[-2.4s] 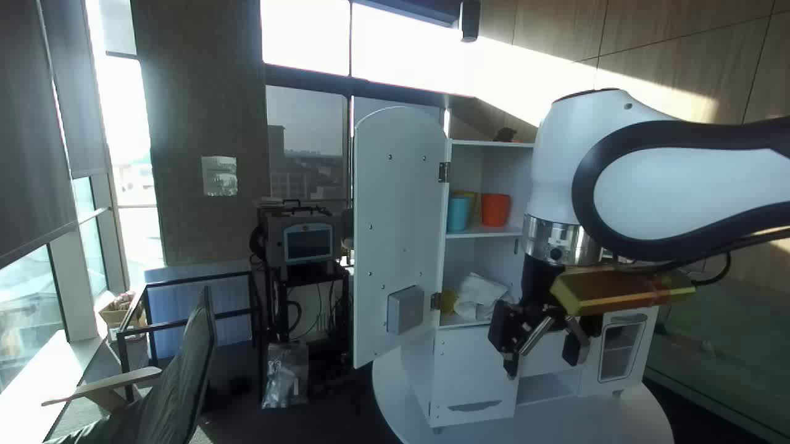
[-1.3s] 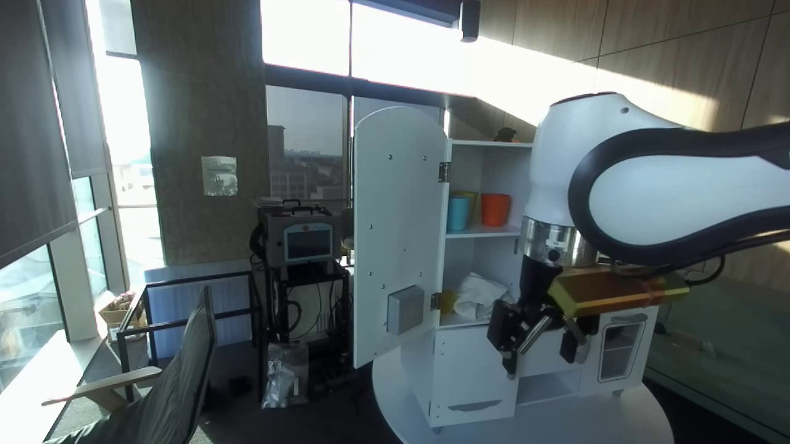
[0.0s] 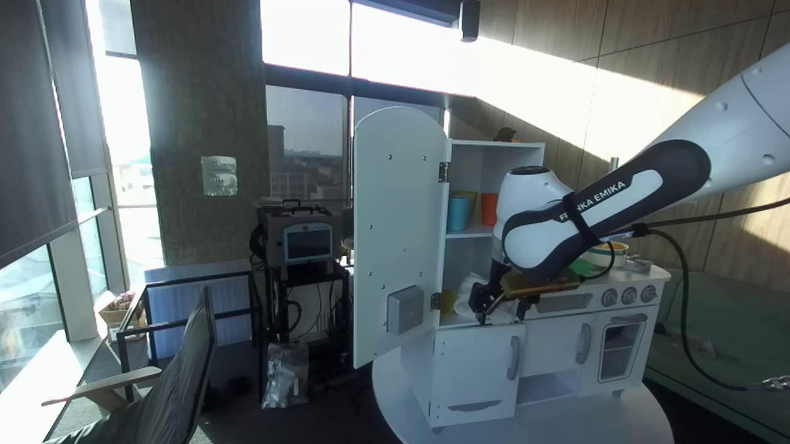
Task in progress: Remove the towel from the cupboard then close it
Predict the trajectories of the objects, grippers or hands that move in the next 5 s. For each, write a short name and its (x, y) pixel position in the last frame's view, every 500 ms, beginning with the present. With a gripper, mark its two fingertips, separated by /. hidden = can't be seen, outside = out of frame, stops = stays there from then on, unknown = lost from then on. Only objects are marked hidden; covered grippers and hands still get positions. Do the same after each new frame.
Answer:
white towel: (484, 300) (484, 300) (484, 300) (484, 300) (484, 300) (484, 300) (484, 299) (484, 297) (484, 295) (498, 310) (535, 331)
gripper: (519, 317)/(484, 323) (506, 324)/(474, 333) (520, 315)/(488, 323) (518, 298)/(487, 305) (503, 292)/(475, 298) (501, 296)/(474, 301) (498, 312)/(484, 315) (489, 314)/(486, 314) (490, 303)/(487, 304) (507, 319)/(504, 320) (568, 305)/(564, 305)

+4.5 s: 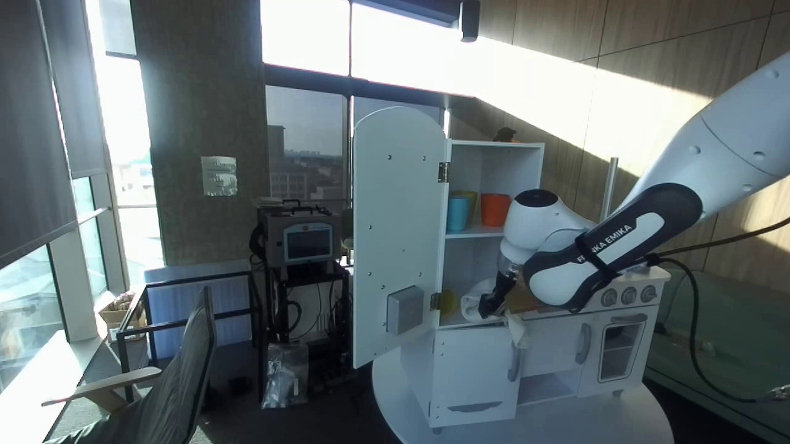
white towel: (495, 308) (533, 334) (566, 281) (575, 257) (562, 266) (560, 273) (559, 278) (554, 285) (553, 292) stops
gripper: (505, 317)/(502, 318) (563, 307)/(559, 307) (614, 251)/(610, 250) (581, 217)/(577, 217) (566, 220)/(562, 220) (566, 230)/(562, 230) (556, 238)/(553, 238) (549, 240)/(545, 240) (558, 245)/(537, 246) (590, 245)/(555, 247) (608, 284)/(569, 288)

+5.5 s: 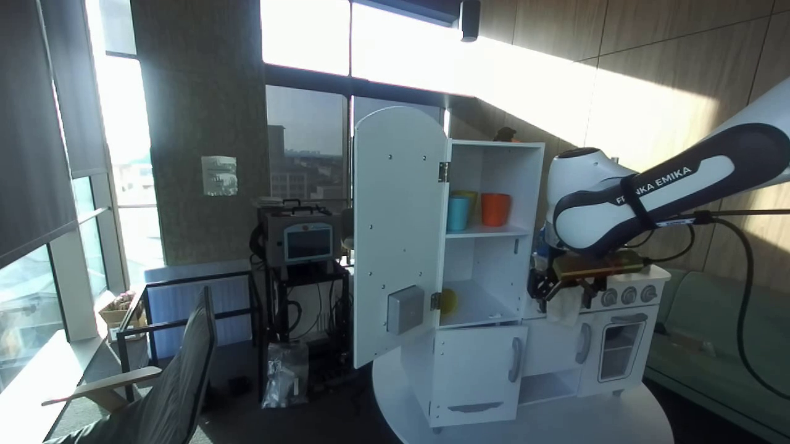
white arched cupboard door: (399, 234) (399, 234) (399, 234) (399, 234) (399, 234) (399, 234) (399, 234) (399, 234) (396, 233) (402, 235) (419, 240)
gripper: (585, 304)/(545, 310) (577, 311)/(537, 317) (539, 313)/(500, 323) (494, 295)/(456, 311) (444, 285)/(416, 307) (395, 303)/(372, 330) (372, 324)/(348, 355) (327, 318)/(298, 349) (319, 291)/(291, 324) (340, 269)/(323, 307) (380, 276)/(365, 314)

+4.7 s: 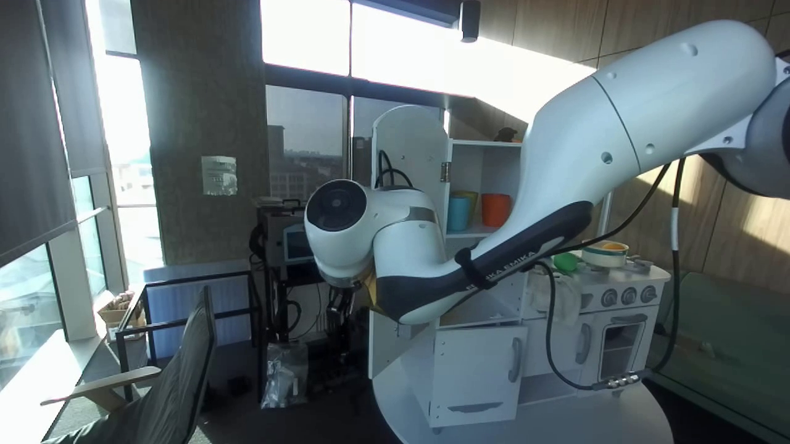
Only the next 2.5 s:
white arched cupboard door: (407, 238) (430, 242) (464, 244) (494, 239) (498, 229) (492, 226)
gripper: (357, 273)/(343, 311) (404, 271)/(386, 309) (450, 269)/(425, 305) (510, 264)/(477, 294) (537, 271)/(501, 297) (557, 264)/(519, 278)

